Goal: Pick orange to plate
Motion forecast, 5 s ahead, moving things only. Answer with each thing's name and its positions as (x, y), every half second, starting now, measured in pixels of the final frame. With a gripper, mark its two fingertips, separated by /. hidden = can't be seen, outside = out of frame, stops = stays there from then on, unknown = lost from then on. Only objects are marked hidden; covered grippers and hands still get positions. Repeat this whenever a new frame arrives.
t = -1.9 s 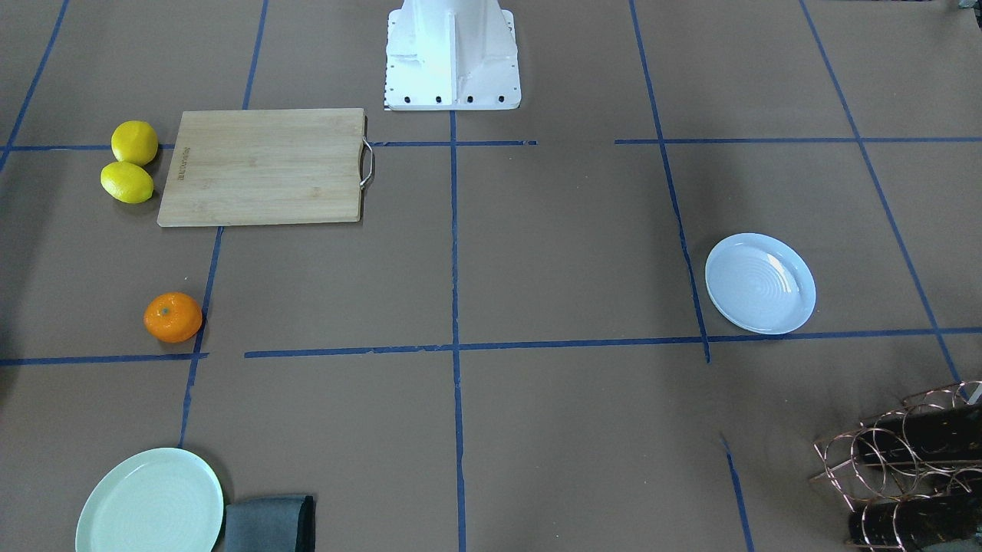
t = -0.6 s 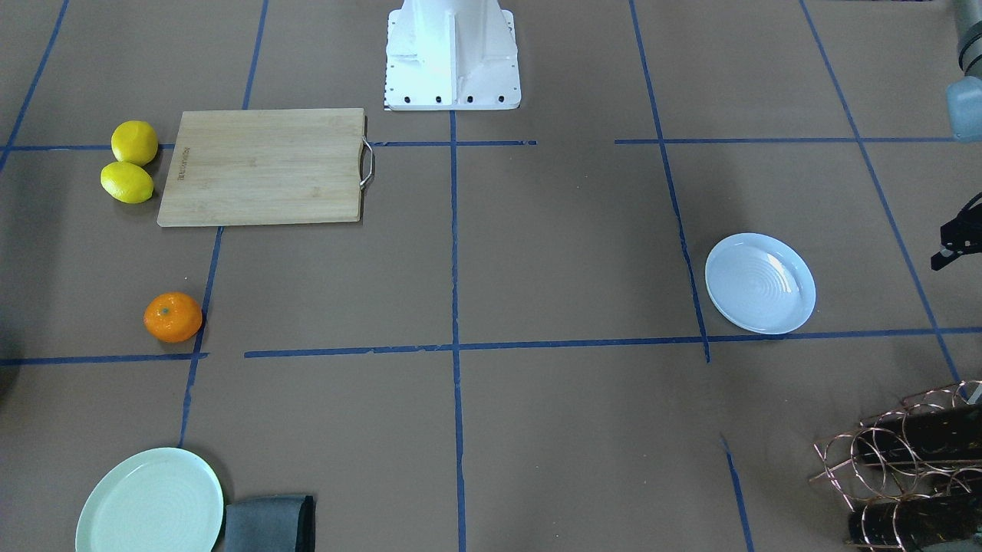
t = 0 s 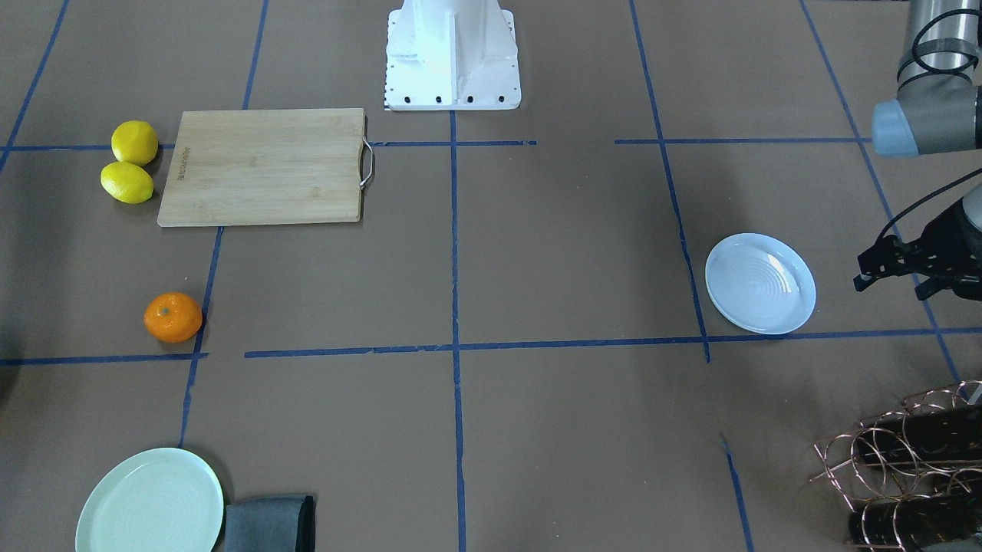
pale blue plate: (759, 284) (759, 284) (759, 284) (759, 284) (759, 284) (759, 284) (757, 281) (753, 271) (749, 262) (691, 276) (602, 290)
robot's left gripper: (916, 296)/(858, 286) (877, 288)/(824, 285) (855, 285)/(806, 283) (845, 285)/(798, 283) (835, 290)/(791, 288) (824, 292)/(794, 291) (806, 291)/(803, 291) (801, 279)/(800, 279) (805, 258)/(804, 258) (765, 274)/(764, 274) (596, 267)/(595, 267)
robot's right gripper: outside outside outside outside outside outside outside outside outside outside (38, 276)/outside

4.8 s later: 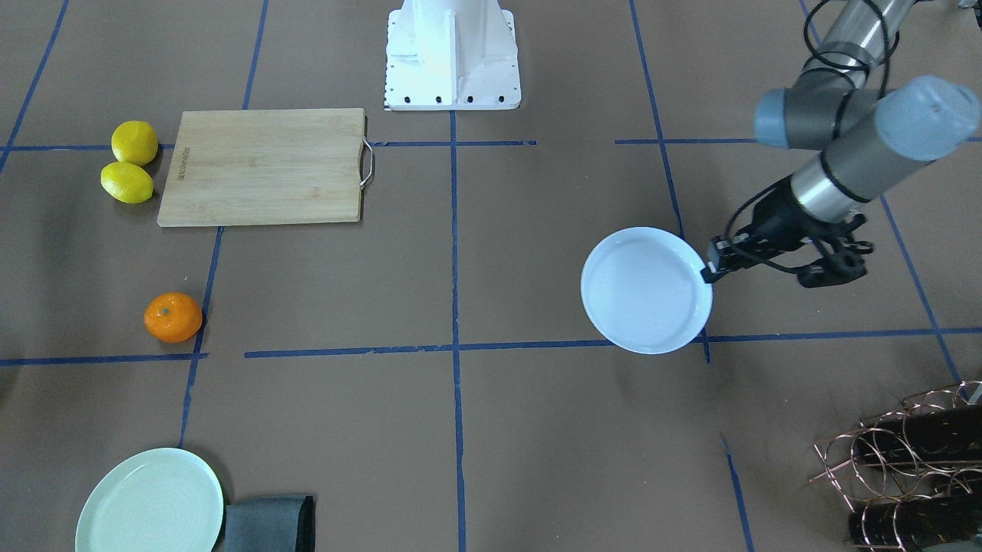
pale blue plate: (646, 290) (551, 290) (456, 290) stops
orange: (173, 317) (173, 317) (173, 317) (173, 317) (173, 317) (173, 317) (173, 317) (173, 317) (179, 320) (202, 329) (276, 319)
robot's left gripper: (676, 277)/(675, 277) (534, 262)/(533, 262) (502, 269)/(501, 269) (516, 271)/(504, 272) (563, 271)/(519, 276) (584, 272)/(538, 275) (587, 271)/(541, 275) (587, 271)/(541, 275) (587, 270)/(541, 274) (621, 262)/(573, 258) (752, 260)/(698, 248)
robot's right gripper: outside (101, 278)/(43, 280) (151, 279)/(93, 281) (171, 281)/(114, 283) (189, 292)/(130, 295) (193, 314)/(133, 318) (201, 318)/(142, 322) (206, 318)/(147, 322) (201, 321)/(151, 325) (231, 331)/(180, 337) (334, 306)/(286, 310)

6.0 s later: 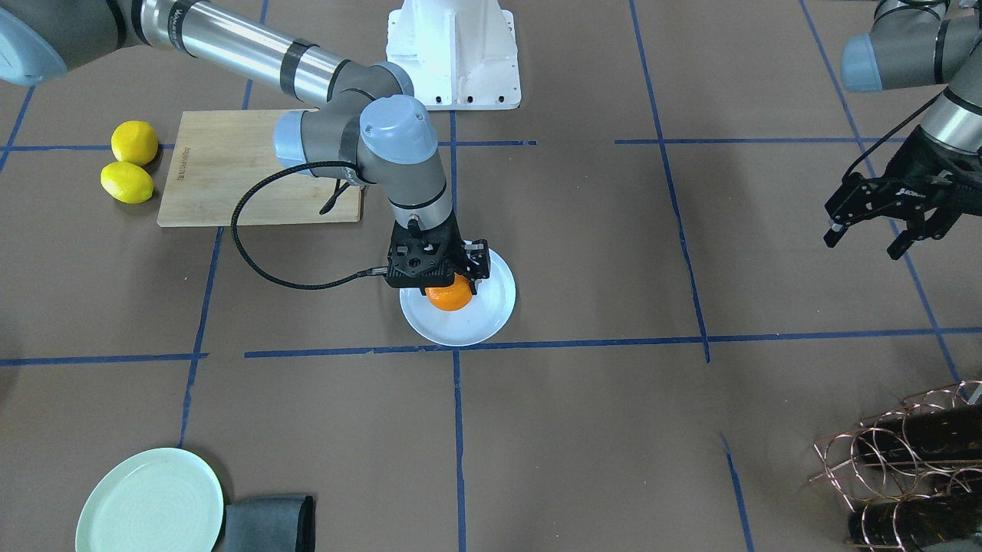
robot's left gripper: (888, 257)/(828, 245) (897, 259)/(838, 248) (959, 259)/(893, 248) outside outside stops
robot's right gripper: (471, 289)/(426, 290) (479, 288)/(426, 289) (429, 277)/(367, 277) (235, 261)/(160, 272) (15, 264)/outside outside outside outside outside outside outside

